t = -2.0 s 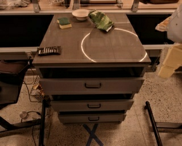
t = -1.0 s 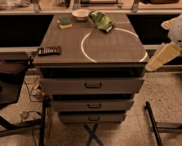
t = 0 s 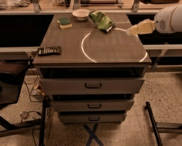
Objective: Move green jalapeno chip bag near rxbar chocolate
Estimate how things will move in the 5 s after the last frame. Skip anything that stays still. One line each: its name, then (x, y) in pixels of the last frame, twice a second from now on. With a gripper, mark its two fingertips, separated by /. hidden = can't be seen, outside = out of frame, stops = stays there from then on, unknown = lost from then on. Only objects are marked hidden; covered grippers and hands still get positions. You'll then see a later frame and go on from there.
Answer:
green jalapeno chip bag: (101, 21) (101, 21) (101, 21) (101, 21) (101, 21) (101, 21) (101, 21) (101, 21) (101, 21) (100, 20) (97, 20)
robot gripper: (128, 33)/(127, 31) (129, 32)/(128, 29) (125, 29)/(125, 27) (116, 23)/(116, 20) (111, 20)/(110, 18) (106, 19)/(107, 16) (102, 18)/(103, 16) (99, 21)/(101, 18) (96, 24)/(99, 19) (96, 25)/(99, 19) (98, 24)/(100, 21)

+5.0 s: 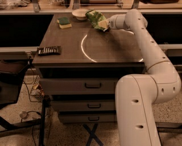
green jalapeno chip bag: (97, 20) (97, 20) (96, 20) (96, 20) (96, 20) (96, 20) (95, 17) (95, 8) (95, 0) (94, 1) (92, 7)
robot gripper: (98, 24)/(100, 21) (98, 24)/(100, 21) (98, 24)/(100, 21) (98, 24)/(100, 21) (98, 24)/(100, 21) (98, 24)/(100, 21) (99, 17)/(100, 15) (99, 8)/(100, 7) (100, 0)/(101, 0) (99, 0)/(100, 0) (97, 3)/(98, 1)

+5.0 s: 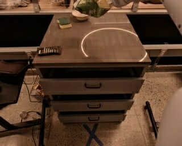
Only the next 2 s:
green jalapeno chip bag: (92, 7) (89, 18) (86, 29) (86, 30) (85, 32)
robot gripper: (97, 3)/(98, 1) (95, 15)/(96, 12) (92, 25)/(94, 22) (92, 27)/(93, 23) (90, 28)/(92, 24)

